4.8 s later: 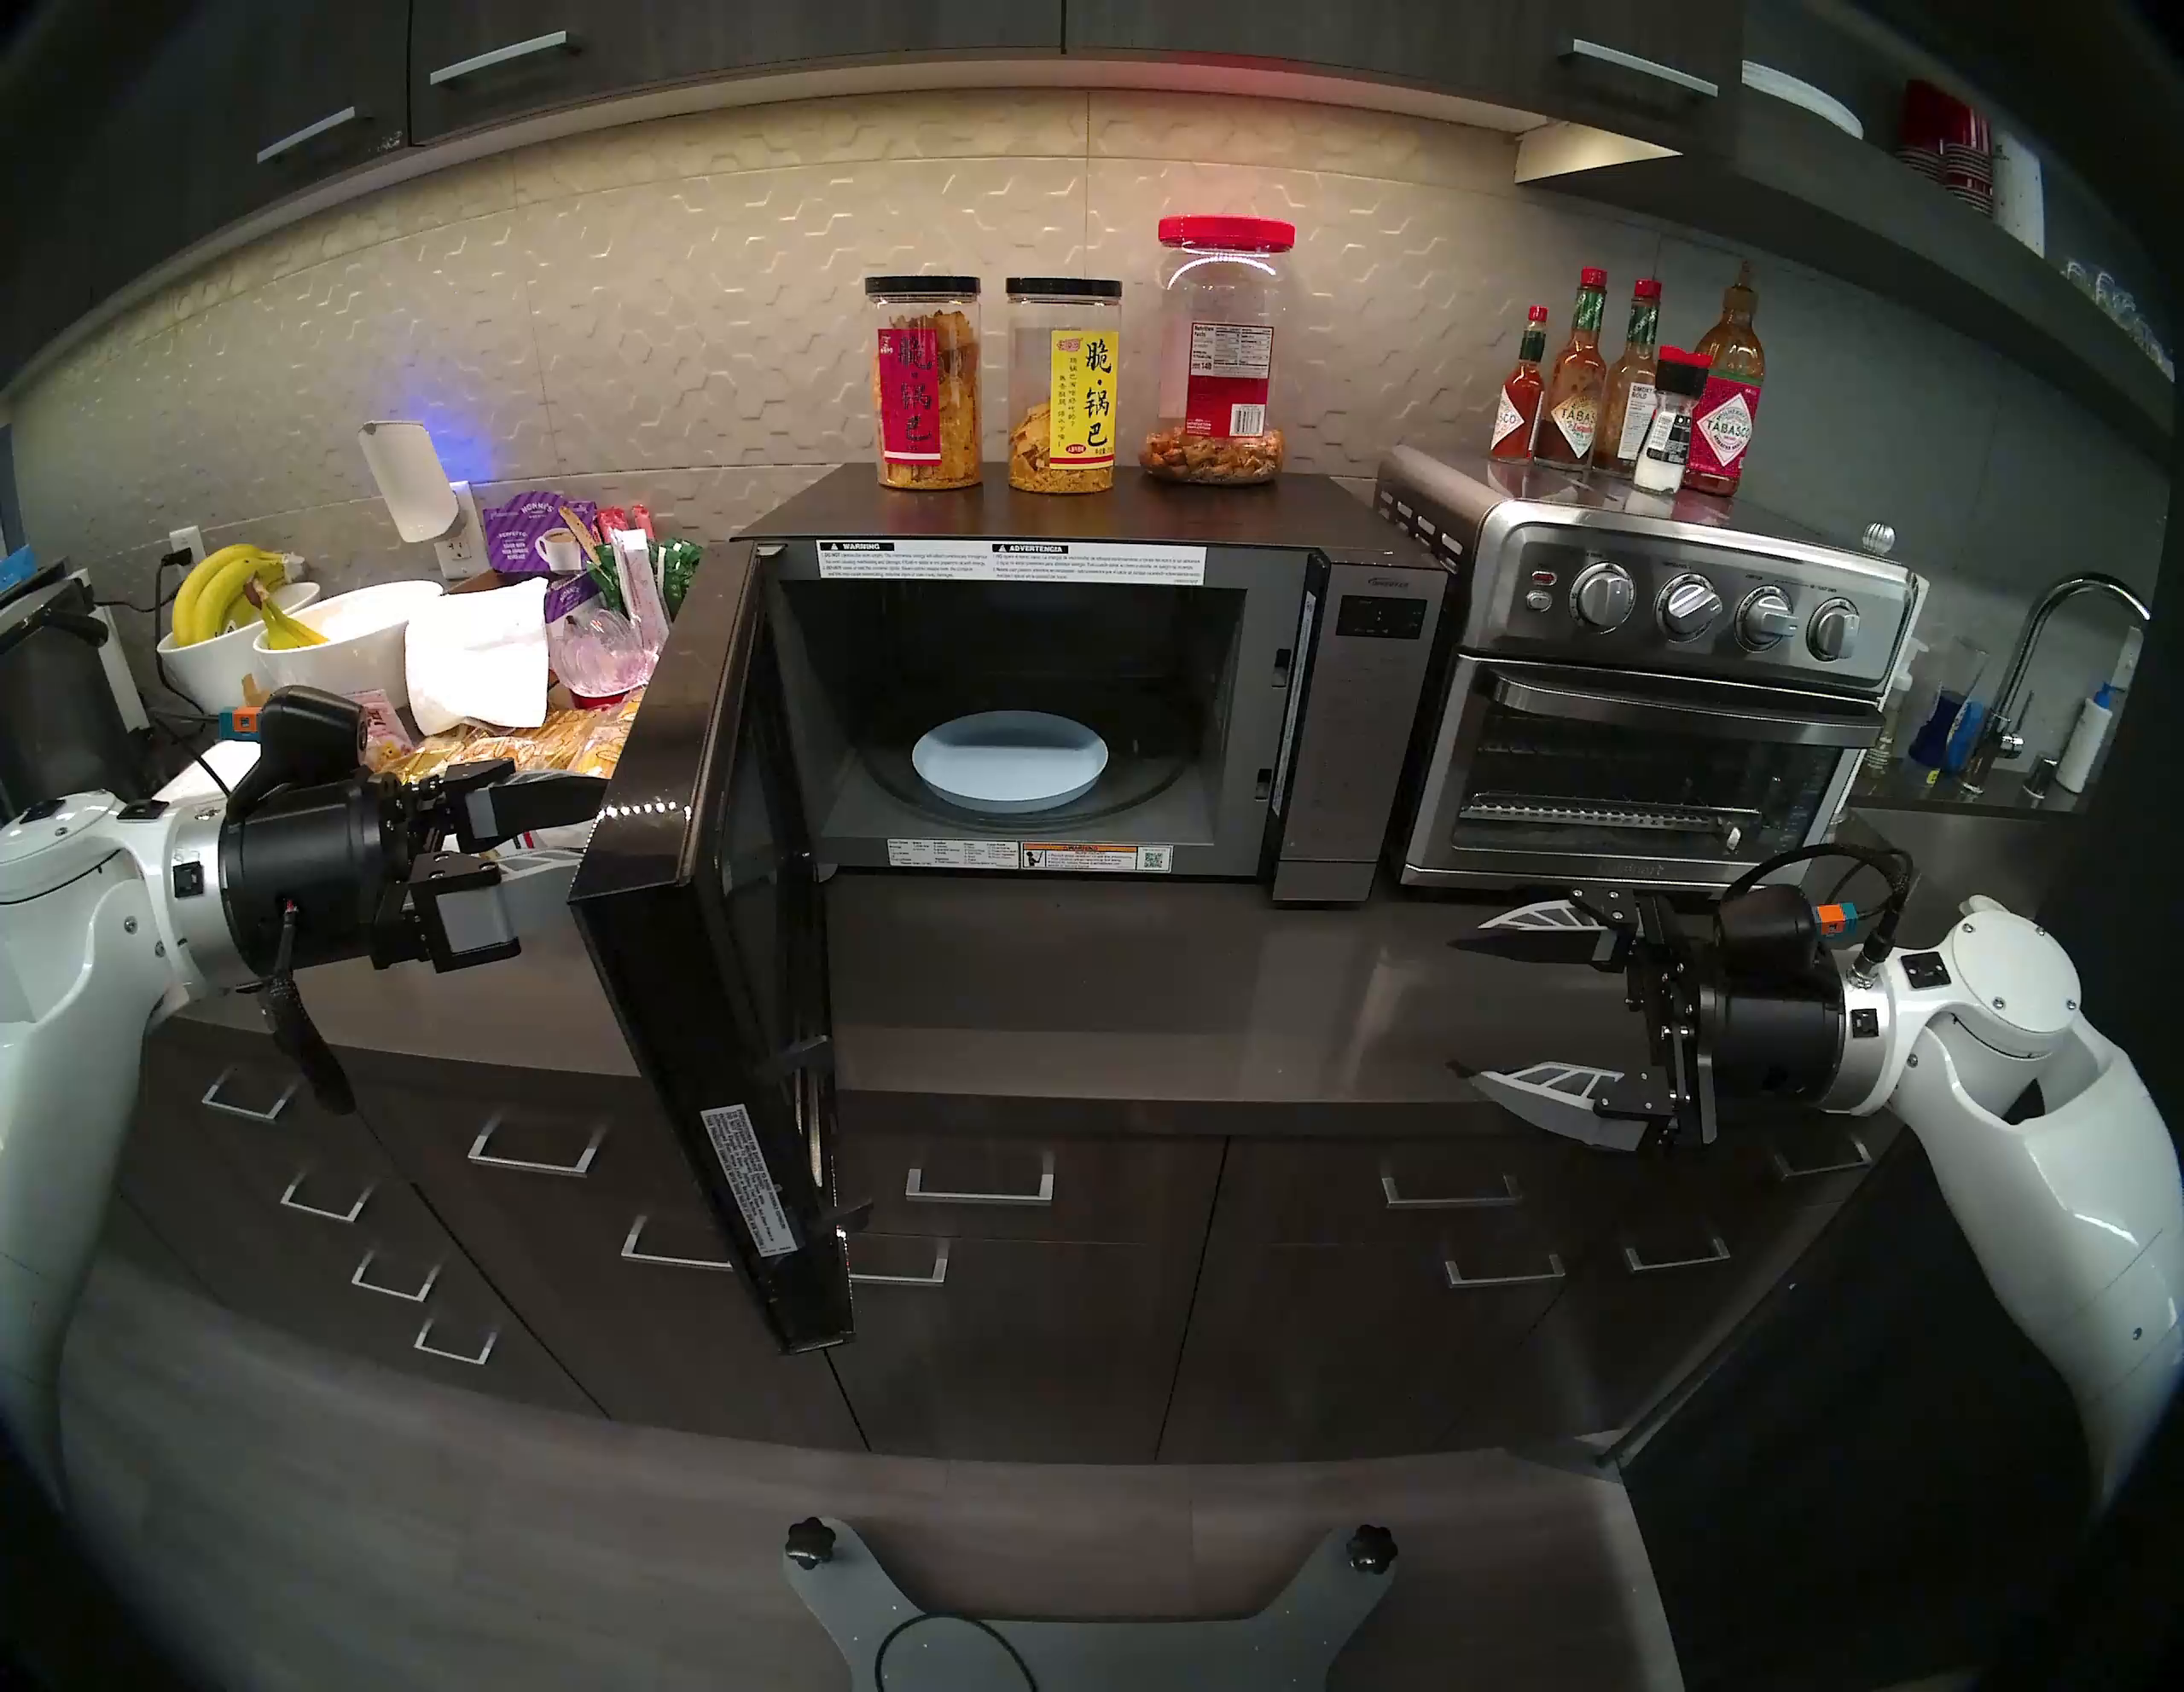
black microwave door: (727, 925) (822, 907) (920, 866) (988, 827) (1015, 794) (1027, 763) (1027, 736) (1031, 728) stops
robot's left gripper: (640, 796)/(654, 854) (732, 778)/(755, 833) (810, 764)/(848, 815) (842, 764)/(899, 805) (866, 744)/(930, 781) (909, 732)/(980, 765) (909, 704)/(985, 733) (906, 697)/(982, 727) (919, 692)/(986, 717) (951, 671)/(1021, 695) (949, 647)/(1024, 680)

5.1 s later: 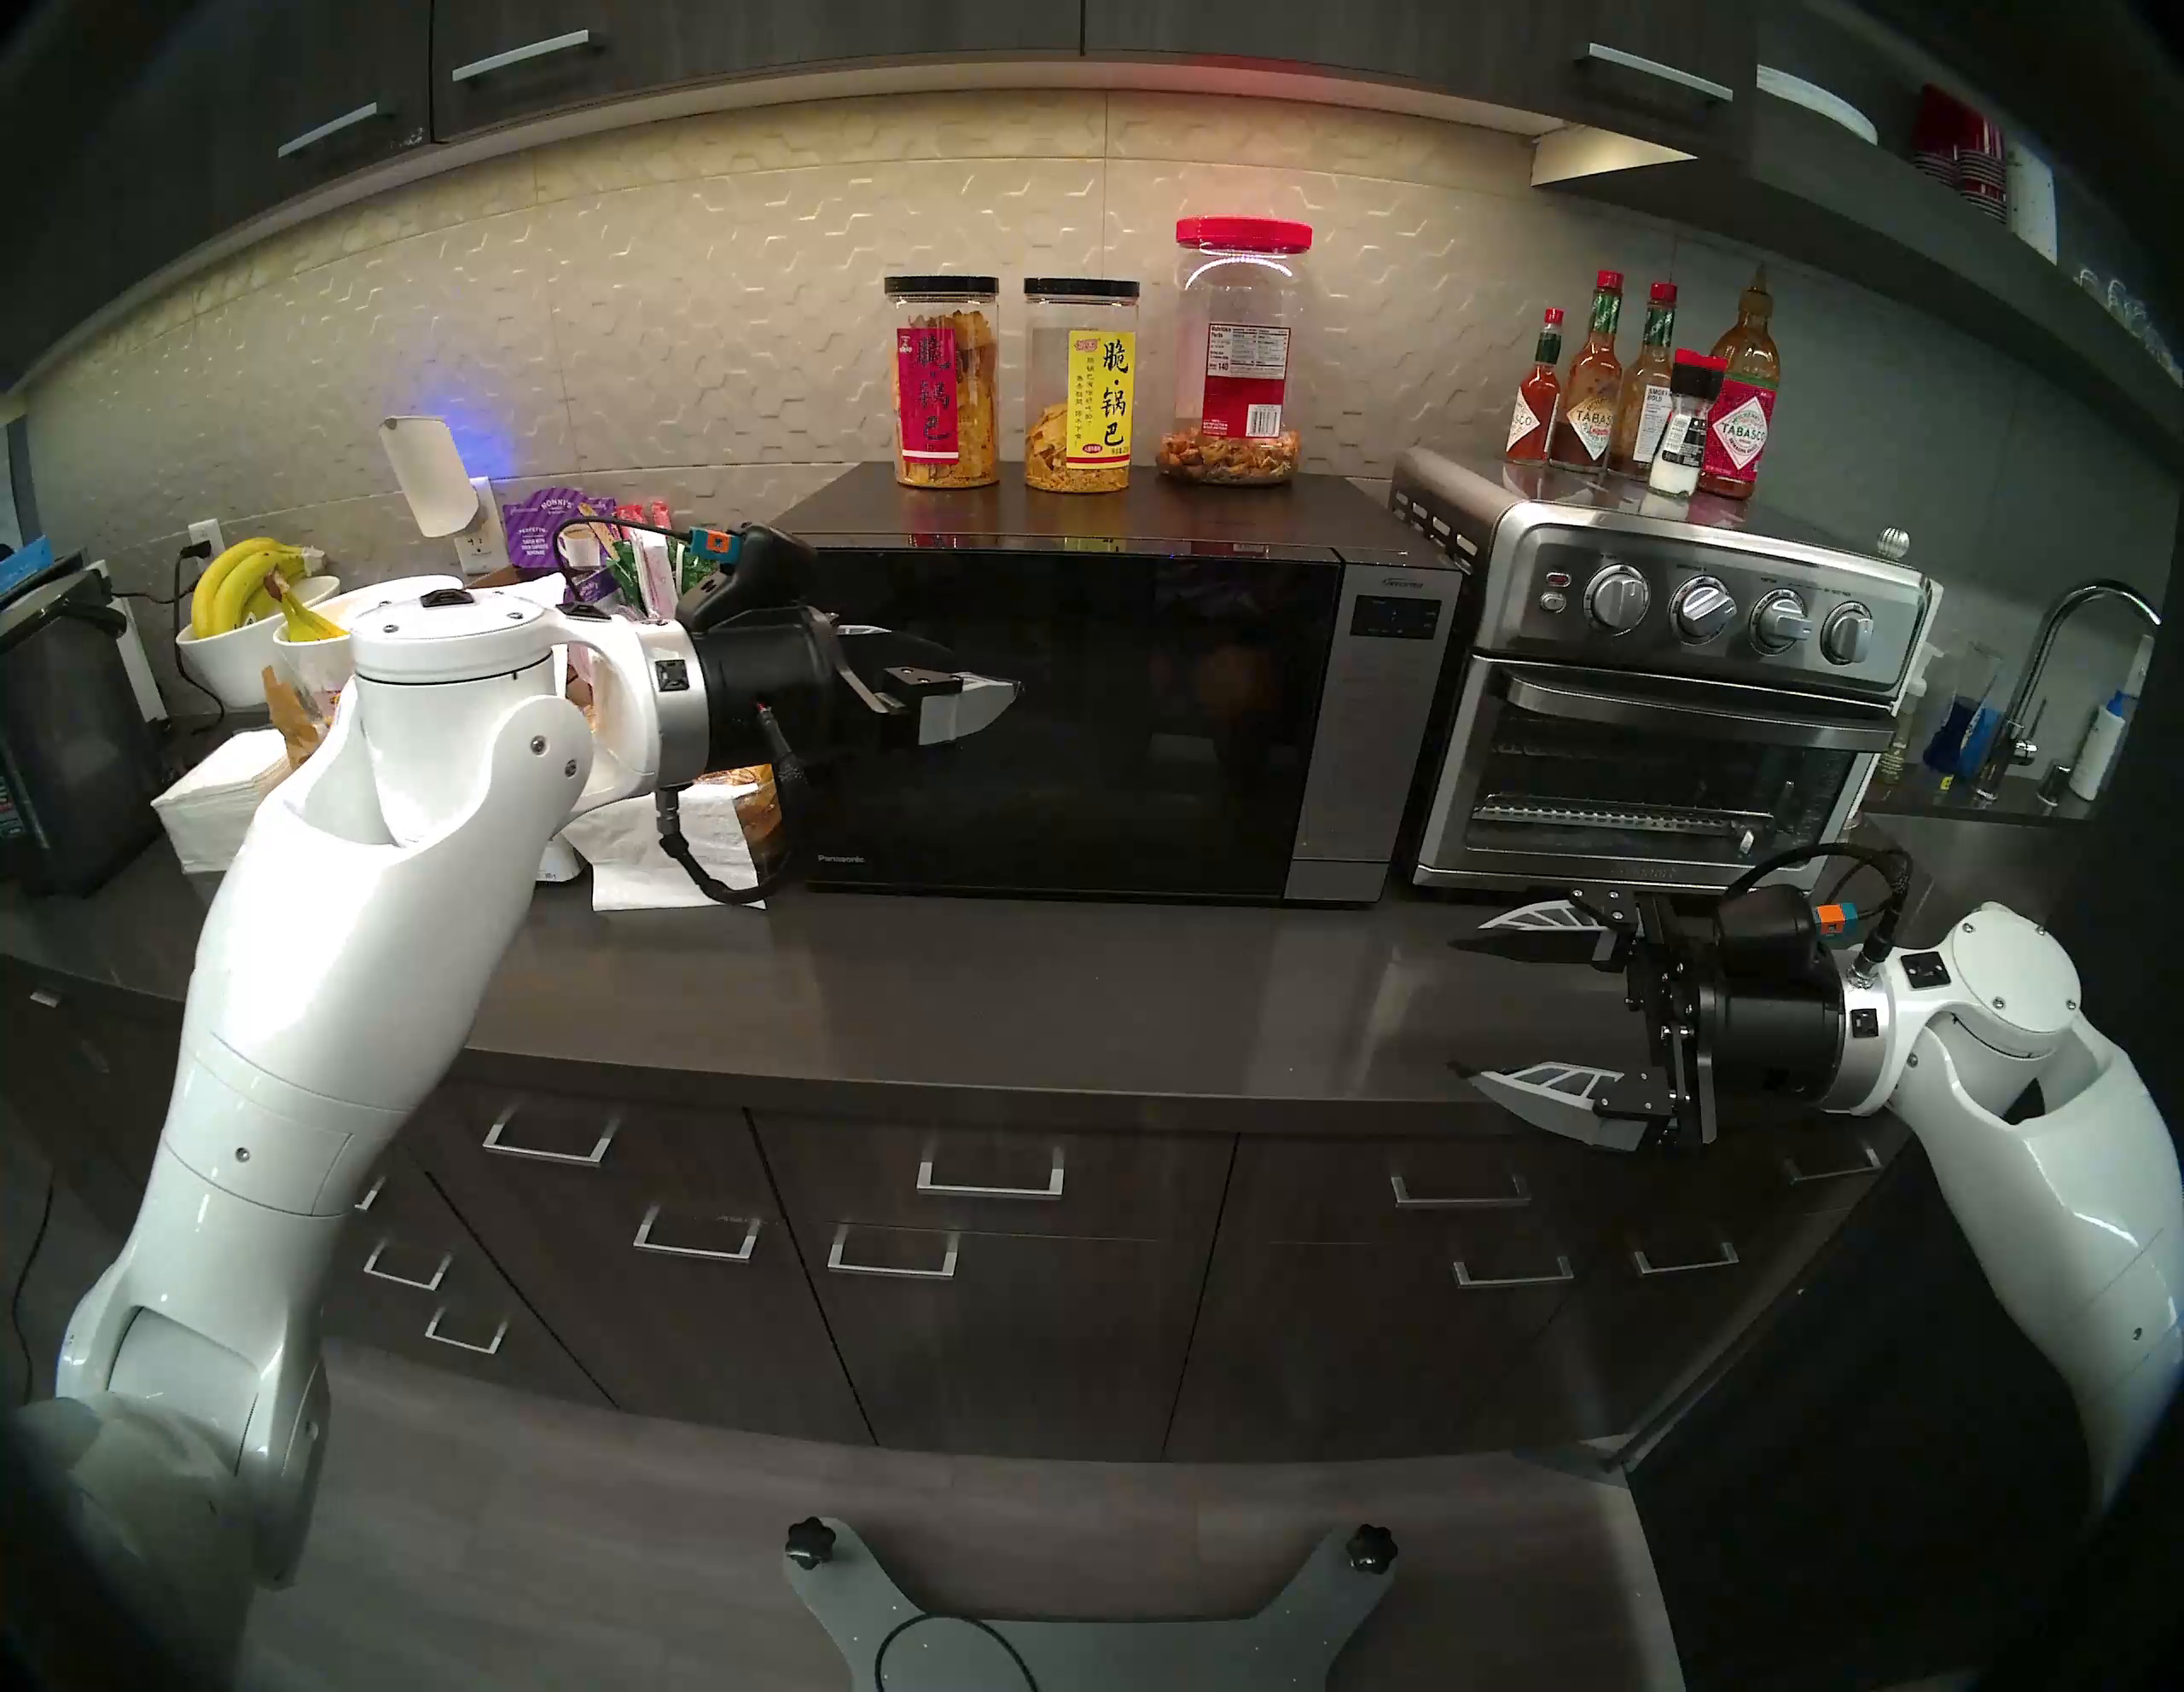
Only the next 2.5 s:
robot's left gripper: (937, 653)/(1012, 689) (899, 720)/(967, 770) (831, 787)/(896, 844) (778, 788)/(846, 856) (764, 816)/(834, 888) (762, 822)/(834, 894)

